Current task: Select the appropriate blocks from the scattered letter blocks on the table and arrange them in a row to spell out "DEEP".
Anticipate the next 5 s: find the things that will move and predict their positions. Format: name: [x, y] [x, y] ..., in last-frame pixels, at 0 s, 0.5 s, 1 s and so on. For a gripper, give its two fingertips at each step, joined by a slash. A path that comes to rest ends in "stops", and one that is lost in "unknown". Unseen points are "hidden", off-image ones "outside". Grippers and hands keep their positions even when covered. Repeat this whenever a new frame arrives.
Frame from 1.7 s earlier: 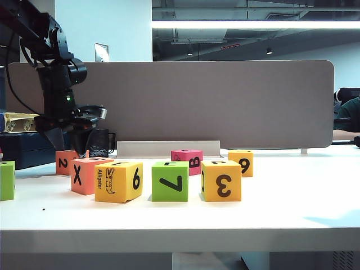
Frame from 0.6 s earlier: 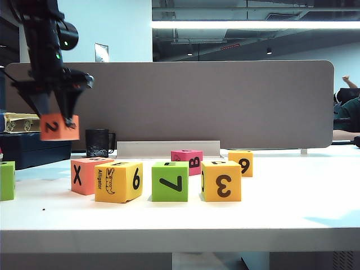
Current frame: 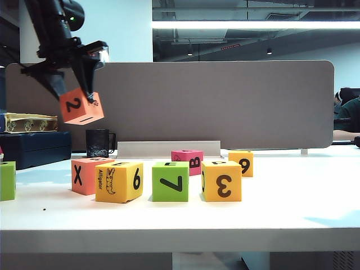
orange block with D and 2: [82, 107] [48, 97] [22, 126] [34, 156] [63, 166] [75, 172] [75, 176] [72, 180] stops
orange block with X and F: [92, 175] [92, 175] [92, 175] [92, 175] [97, 174] [102, 172] stops
robot's left gripper: [69, 108]/[89, 102] [51, 82]/[71, 77] outside/[14, 120] [30, 153]/[53, 149] [55, 168]/[78, 165] [59, 172]/[82, 168] [64, 177]/[87, 171] [57, 182]/[88, 175] [55, 183]/[87, 176] [50, 182]/[82, 177] [53, 181]/[85, 176]

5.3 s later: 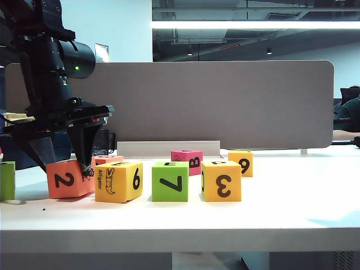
orange block with D and 2: [71, 178] [69, 179] [68, 179] [70, 179] [70, 179] [70, 179] [70, 179] [71, 179] [76, 179] [86, 179] [98, 182]
yellow block with E and alligator: [119, 182] [119, 182] [119, 182] [119, 182] [119, 182] [119, 182] [119, 182] [119, 182] [119, 182] [120, 182] [133, 182]
robot's left gripper: [56, 180]/[87, 175] [52, 179]/[80, 177] [47, 180]/[86, 177] [48, 142]/[86, 136] [20, 130]/[48, 133] [24, 130]/[26, 130] [12, 140]/[14, 140] [30, 168]/[32, 167] [44, 179]/[47, 178] [65, 178]/[67, 177] [74, 179]/[76, 178]
robot's right gripper: outside outside outside outside [322, 32]/[322, 32] [296, 101]/[297, 101] [276, 132]/[277, 132] [268, 157]/[269, 157] [268, 169]/[268, 169] [266, 169]/[266, 169] [262, 170]/[263, 170]

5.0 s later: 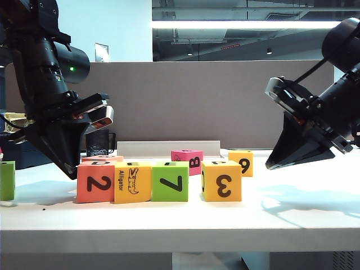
orange block with D and 2: [97, 182] [109, 181] [115, 179] [117, 181] [117, 181] [117, 181] [118, 182] stops
yellow block with E and alligator: [133, 182] [145, 182] [153, 182] [158, 182] stops
green block with E and 7: [170, 181] [182, 181] [189, 181] [195, 181] stops
yellow block with P and 3: [221, 181] [221, 181] [224, 181] [229, 181] stops
orange block with X and F: [102, 172] [102, 172] [102, 172] [102, 172] [102, 172] [102, 172] [102, 172] [102, 172] [90, 168] [75, 175] [73, 176]
robot's left gripper: [74, 179]/[76, 178] [89, 174]/[91, 173] [98, 170]/[100, 169] [84, 176]/[86, 176] [81, 176]/[83, 176] [105, 165]/[106, 164] [113, 162]/[115, 161] [109, 164]/[110, 163] [97, 165]/[99, 165] [68, 181]/[70, 180] [90, 174]/[92, 173]
robot's right gripper: [263, 169]/[263, 170] [252, 170]/[252, 170] [248, 170]/[249, 170] [248, 170]/[249, 170] [248, 149]/[248, 149] [250, 89]/[250, 89] [254, 89]/[254, 89] [254, 89]/[254, 89] [254, 89]/[254, 89] [254, 102]/[254, 103] [259, 111]/[259, 111]

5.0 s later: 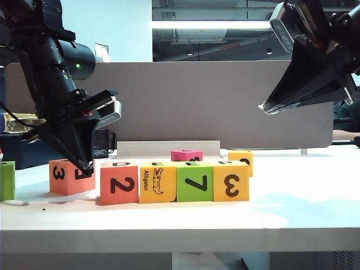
robot's left gripper: [89, 174]/[91, 173] [104, 171]/[106, 170] [90, 173]/[93, 172] [71, 103]/[73, 102] [69, 35]/[71, 34] [74, 35]/[76, 34] stops
robot's right gripper: [259, 111]/[259, 111] [259, 110]/[259, 111] [258, 109]/[259, 110] [249, 42]/[249, 43] [248, 14]/[248, 15] [257, 27]/[257, 28] [258, 28]/[258, 29] [258, 28]/[258, 29] [269, 39]/[269, 39] [292, 27]/[292, 27] [337, 21]/[337, 22]

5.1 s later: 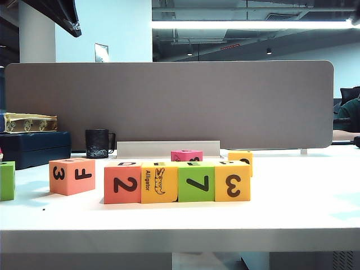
robot's left gripper: [75, 35]/[77, 34] [76, 34]/[77, 33] [77, 34]/[79, 33] [77, 34]/[79, 33] [78, 34]/[79, 33] [81, 33]/[82, 32] [81, 33]/[82, 32] [81, 33]/[83, 32] [81, 33]/[83, 32] [76, 35]/[78, 34] [19, 26]/[21, 25]
robot's right gripper: [351, 29]/[351, 29] outside outside outside outside outside outside outside stops

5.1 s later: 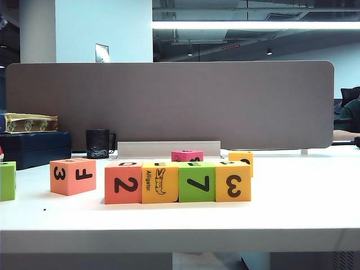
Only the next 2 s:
robot's left gripper: [4, 29]/[6, 29] outside outside outside outside

